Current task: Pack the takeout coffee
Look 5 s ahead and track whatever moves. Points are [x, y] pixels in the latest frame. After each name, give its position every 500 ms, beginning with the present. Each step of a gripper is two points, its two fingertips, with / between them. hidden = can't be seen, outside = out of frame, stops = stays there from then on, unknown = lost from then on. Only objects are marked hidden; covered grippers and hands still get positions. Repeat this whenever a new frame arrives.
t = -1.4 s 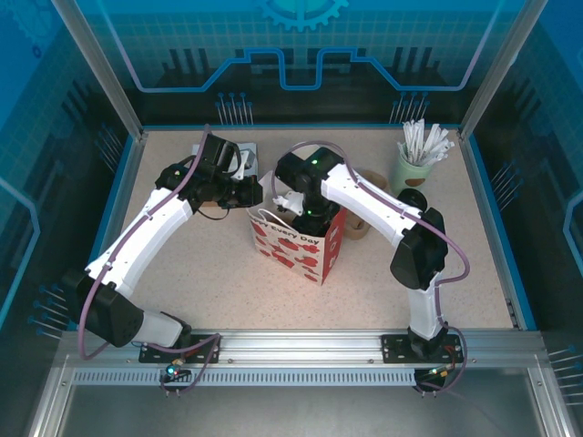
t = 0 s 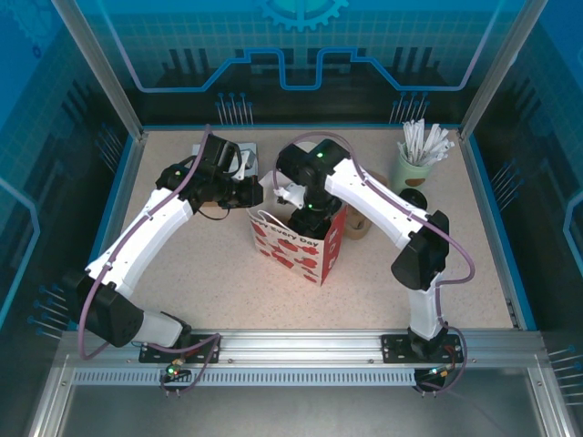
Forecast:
green coffee cup with black lid: [307, 233] [307, 232] [307, 232] [308, 228] [313, 215] [327, 191] [337, 190] [335, 194] [334, 193] [332, 193] [329, 194]
robot's left gripper: [260, 198]/[261, 198] [260, 198]/[261, 198] [260, 198]/[261, 198] [247, 191]/[266, 190] [229, 175]/[257, 182] [252, 168]/[275, 198] [311, 173]/[324, 216] [323, 176]/[334, 216] [324, 182]/[333, 214] stops
robot's right gripper: [304, 242]/[322, 221] [305, 242]/[324, 222] [305, 242]/[323, 222] [305, 238]/[325, 219] [306, 221]/[328, 204] [328, 199]/[352, 187] [340, 202]/[361, 193] [335, 204]/[355, 196] [334, 203]/[354, 196] [333, 201]/[353, 195] [331, 197]/[352, 192]

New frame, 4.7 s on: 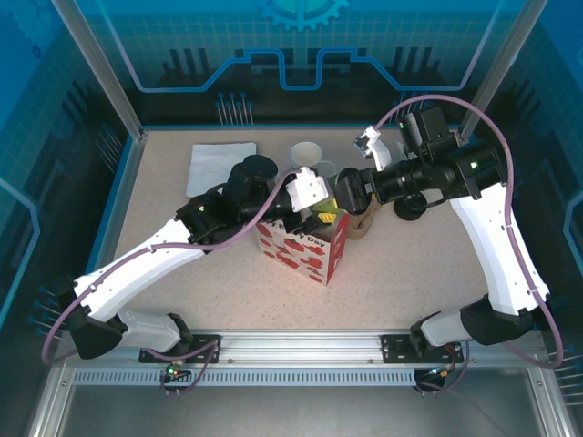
green coffee cup with black lid: [332, 193] [327, 195] [322, 196] [317, 200] [315, 215] [311, 220] [312, 226] [313, 231] [314, 235] [315, 238] [316, 239]
robot's left gripper: [324, 184]/[333, 213] [322, 184]/[333, 213] [291, 165]/[312, 203] [232, 168]/[261, 178] [242, 198]/[264, 199] [252, 200]/[262, 200] [254, 197]/[262, 198] stops
robot's right gripper: [332, 200]/[353, 194] [331, 197]/[351, 192] [332, 191]/[353, 182] [317, 210]/[336, 192] [310, 220]/[329, 200] [304, 227]/[322, 205] [309, 235]/[327, 213] [311, 241]/[328, 219] [311, 245]/[326, 223] [313, 249]/[326, 226] [314, 253]/[327, 230]

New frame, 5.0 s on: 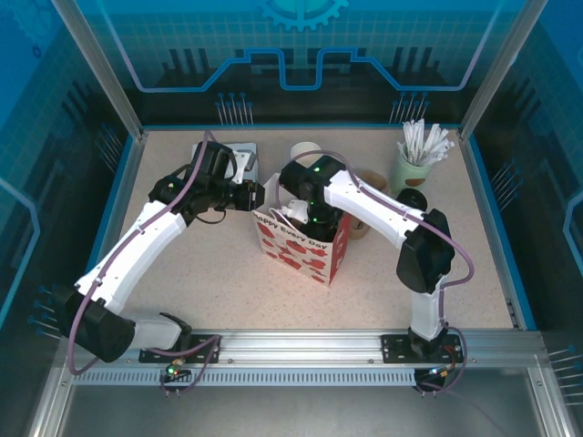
robot's right gripper: [314, 253]/[327, 230] [316, 258]/[328, 236] [317, 260]/[329, 238] [317, 260]/[328, 238] [317, 260]/[328, 238] [317, 261]/[328, 239] [317, 261]/[328, 239] [311, 259]/[327, 234] [304, 248]/[323, 224] [302, 226]/[323, 202] [338, 188]/[362, 171]

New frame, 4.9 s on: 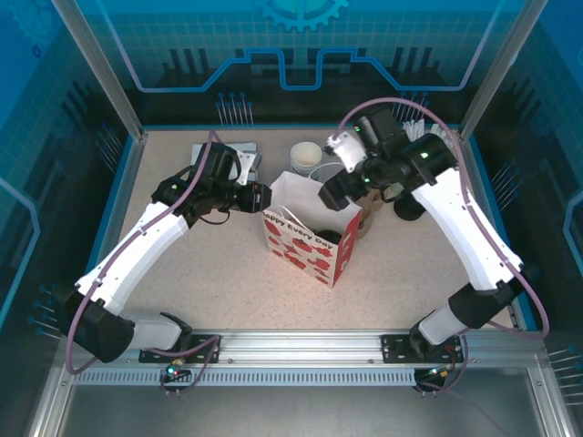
white wrapped straw: hidden hidden [425, 149] [425, 149] [424, 149] [421, 149] [420, 149] [421, 149] [432, 156] [393, 173] [341, 192]
robot's left gripper: [259, 196]/[270, 197] [244, 188]/[269, 192] [225, 197]/[253, 202] [226, 198]/[253, 202] [226, 198]/[254, 202] [228, 199]/[255, 202] [228, 199]/[255, 202] [228, 199]/[256, 202] [226, 197]/[255, 200] [221, 199]/[251, 200] [219, 199]/[249, 199]
robot's right gripper: [326, 196]/[350, 177] [393, 171]/[415, 165] [427, 169]/[444, 171] [424, 165]/[436, 168] [421, 156]/[433, 159] [422, 152]/[430, 154] [426, 151]/[427, 151] [432, 146]/[433, 146] [446, 155]/[447, 156] [418, 167]/[418, 167] [349, 191]/[349, 191]

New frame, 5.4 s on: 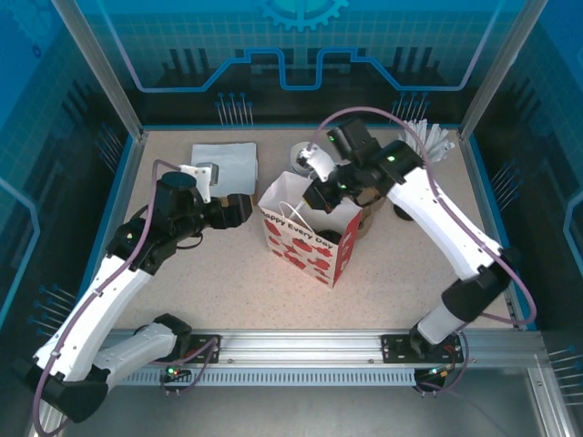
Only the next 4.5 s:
white wrapped straw: [300, 207] [313, 219] [323, 229] stops
white paper napkin: [223, 169] [223, 169] [223, 169] [223, 169] [223, 169] [220, 169] [212, 167] [204, 165] [224, 151] [244, 152]
robot's left gripper: [218, 200]/[248, 200] [200, 200]/[232, 194] [171, 197]/[196, 183] [175, 200]/[186, 186] [181, 196]/[190, 184] [188, 192]/[192, 187] [191, 188]/[191, 188] [183, 167]/[183, 167] [197, 123]/[197, 123] [234, 120]/[234, 120]
robot's right gripper: [306, 201]/[308, 199] [309, 180]/[322, 168] [353, 193]/[384, 173] [354, 204]/[384, 187] [353, 203]/[382, 187] [352, 203]/[382, 187] [353, 204]/[382, 188] [358, 197]/[389, 183] [348, 183]/[376, 163] [298, 168]/[318, 124]

